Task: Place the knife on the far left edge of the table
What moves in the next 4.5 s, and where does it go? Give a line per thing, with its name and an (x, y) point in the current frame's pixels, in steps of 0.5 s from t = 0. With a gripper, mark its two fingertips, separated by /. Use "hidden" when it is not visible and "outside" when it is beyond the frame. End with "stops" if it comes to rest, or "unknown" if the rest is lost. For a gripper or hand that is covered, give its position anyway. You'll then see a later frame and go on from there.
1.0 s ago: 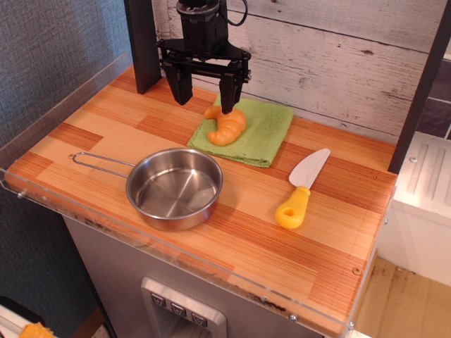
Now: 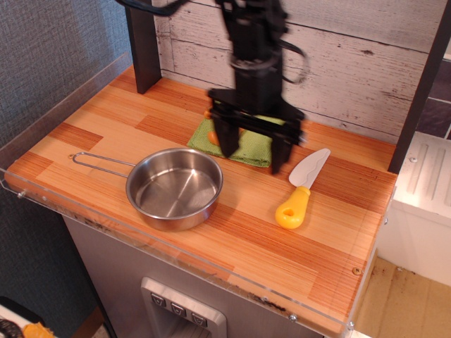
yellow-handled toy knife: (301, 190) (301, 190) (301, 190) (297, 162) (268, 117) (201, 58) (136, 54) (108, 81) (103, 108) (105, 120)
black robot gripper: (228, 156)/(276, 173) (247, 186)/(296, 204) (265, 215)/(317, 235) (263, 189)/(305, 205) (235, 146)/(268, 157) (168, 89)/(196, 98) (105, 87)/(132, 96) (78, 115)/(103, 123) (75, 140)/(99, 148) (82, 127)/(117, 141)

